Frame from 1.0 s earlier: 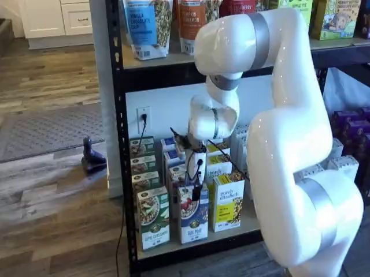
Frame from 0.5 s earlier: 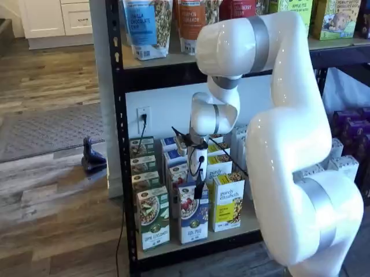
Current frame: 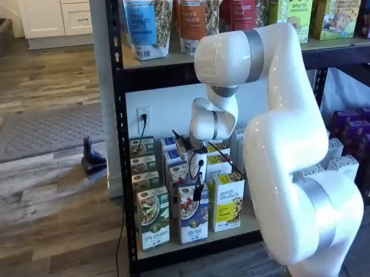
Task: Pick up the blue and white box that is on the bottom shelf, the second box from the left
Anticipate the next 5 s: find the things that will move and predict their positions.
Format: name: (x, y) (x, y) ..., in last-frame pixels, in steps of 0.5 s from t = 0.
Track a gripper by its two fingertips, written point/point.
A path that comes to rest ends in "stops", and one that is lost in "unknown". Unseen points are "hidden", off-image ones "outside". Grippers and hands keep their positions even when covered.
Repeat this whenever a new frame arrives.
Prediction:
robot gripper: (197, 201)/(193, 188) (193, 197)/(190, 185) (192, 201)/(188, 189) (193, 204)/(189, 191) (194, 207)/(190, 194) (194, 209)/(191, 197) (193, 210)/(191, 201) stops

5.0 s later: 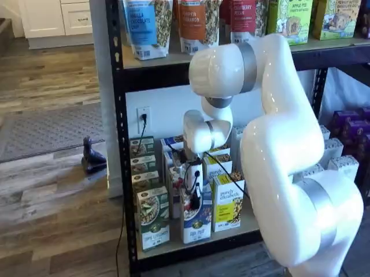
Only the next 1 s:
blue and white Flax Plus box: (196, 214) (200, 213) (204, 212)
robot gripper: (195, 209)/(193, 201) (199, 208)/(197, 201) (203, 207)/(200, 200)

